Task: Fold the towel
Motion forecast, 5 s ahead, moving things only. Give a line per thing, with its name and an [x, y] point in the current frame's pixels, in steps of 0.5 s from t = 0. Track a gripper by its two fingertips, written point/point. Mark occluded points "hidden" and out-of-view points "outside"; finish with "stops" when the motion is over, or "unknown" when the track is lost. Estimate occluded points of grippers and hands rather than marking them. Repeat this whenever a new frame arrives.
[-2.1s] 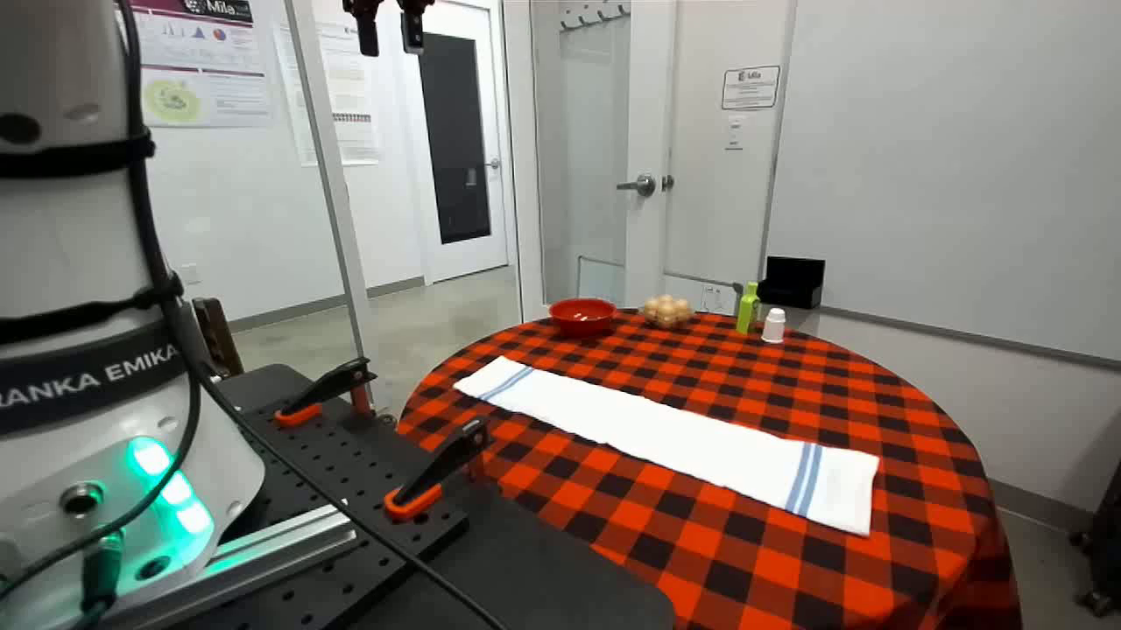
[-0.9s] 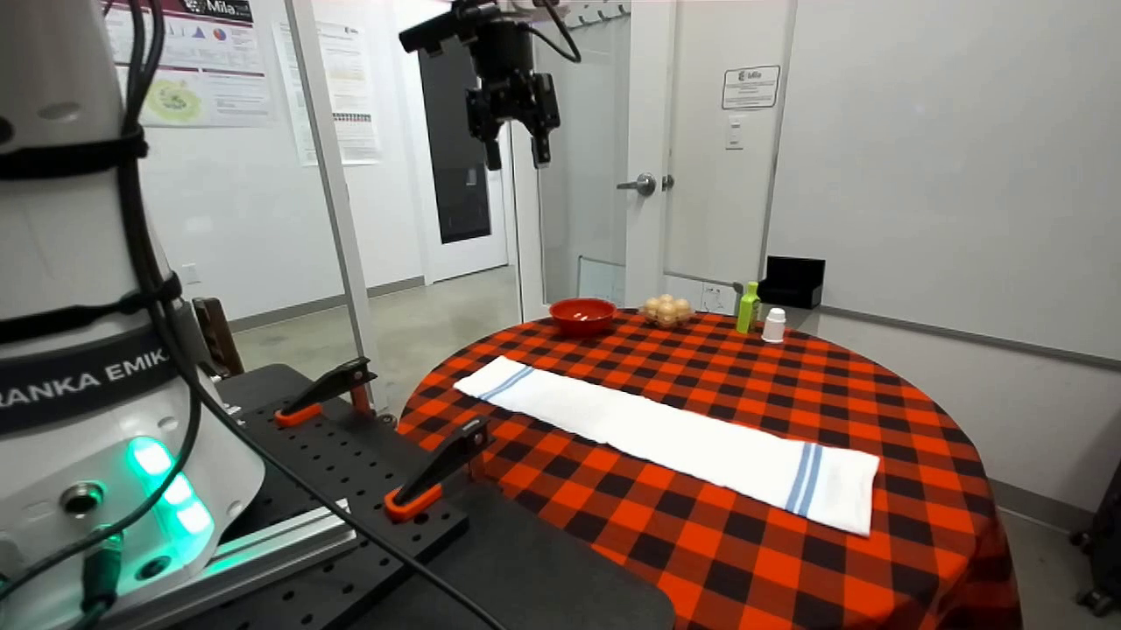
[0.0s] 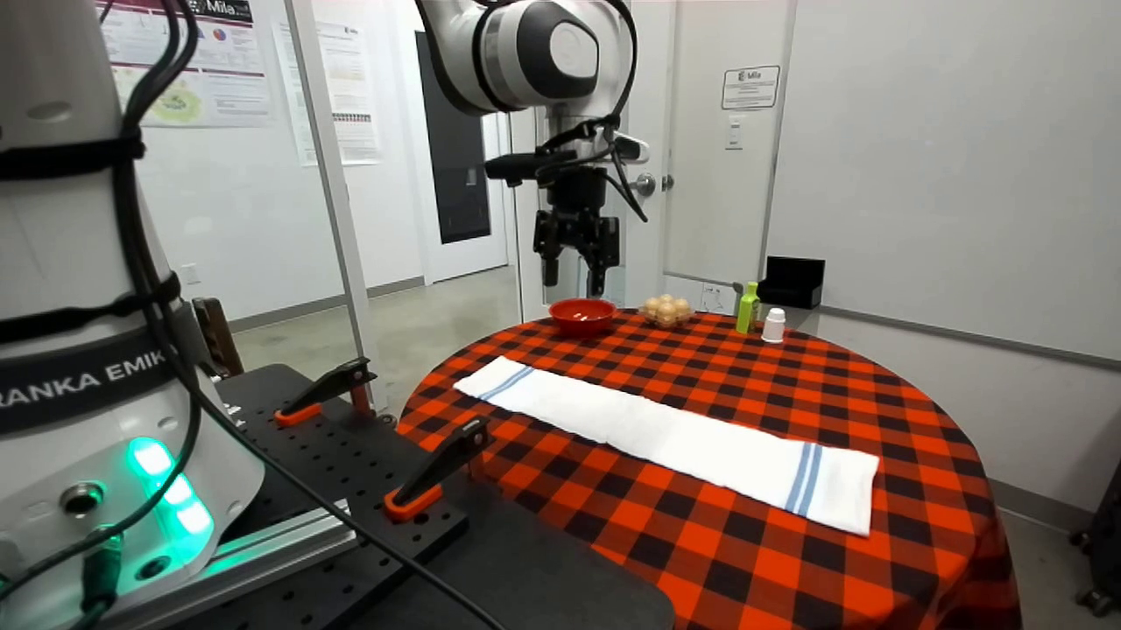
gripper: [596, 299]/[554, 288] [596, 307]/[555, 295] [597, 326]/[556, 313] [624, 367]/[584, 352] [646, 389]/[605, 373] [656, 413]/[615, 397] [661, 420]/[620, 405] [653, 424]/[628, 414] [647, 418]/[645, 417] [648, 410]/[646, 409] [646, 375]/[644, 374]

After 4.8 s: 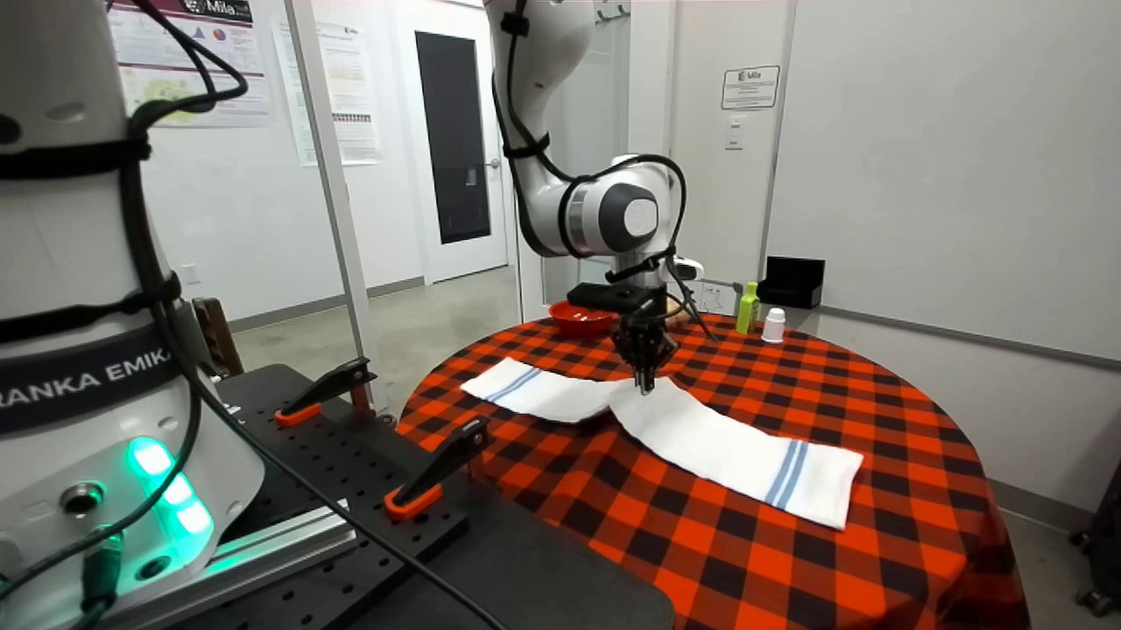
white towel with blue stripes: [662, 423] [659, 409] [659, 387] [659, 365] [688, 322] [764, 284] [797, 294] [680, 342] [564, 391] [530, 397] [526, 401]
gripper: [646, 392]/[645, 391] [644, 352]/[641, 352] [647, 307]/[645, 307] [656, 276]/[654, 276] [707, 220]/[705, 220] [786, 146]/[783, 146] [809, 143]/[806, 143] [627, 253]/[626, 253] [527, 288]/[526, 287] [494, 303]/[493, 302] [530, 325]/[529, 324]

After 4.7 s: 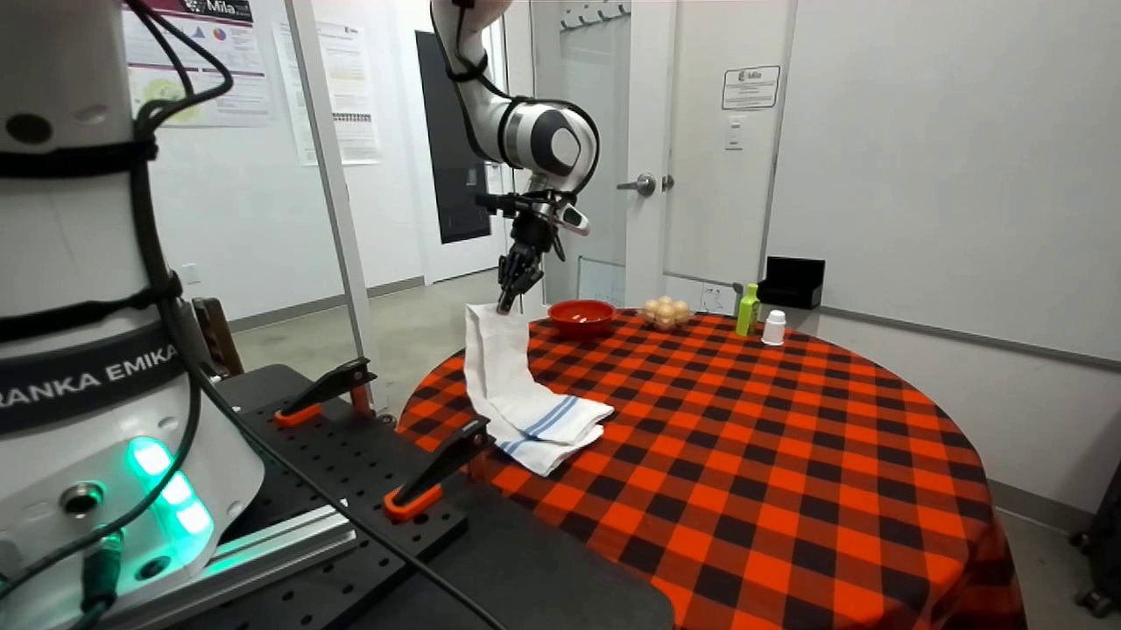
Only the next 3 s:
white towel with blue stripes: [520, 397] [531, 404] [542, 410] [548, 417] stops
gripper: [502, 313]/[501, 313] [557, 332]/[556, 332] [582, 353]/[581, 352] [597, 371]/[596, 370] [612, 386]/[597, 375] [605, 350]/[574, 328] [577, 336]/[542, 314]

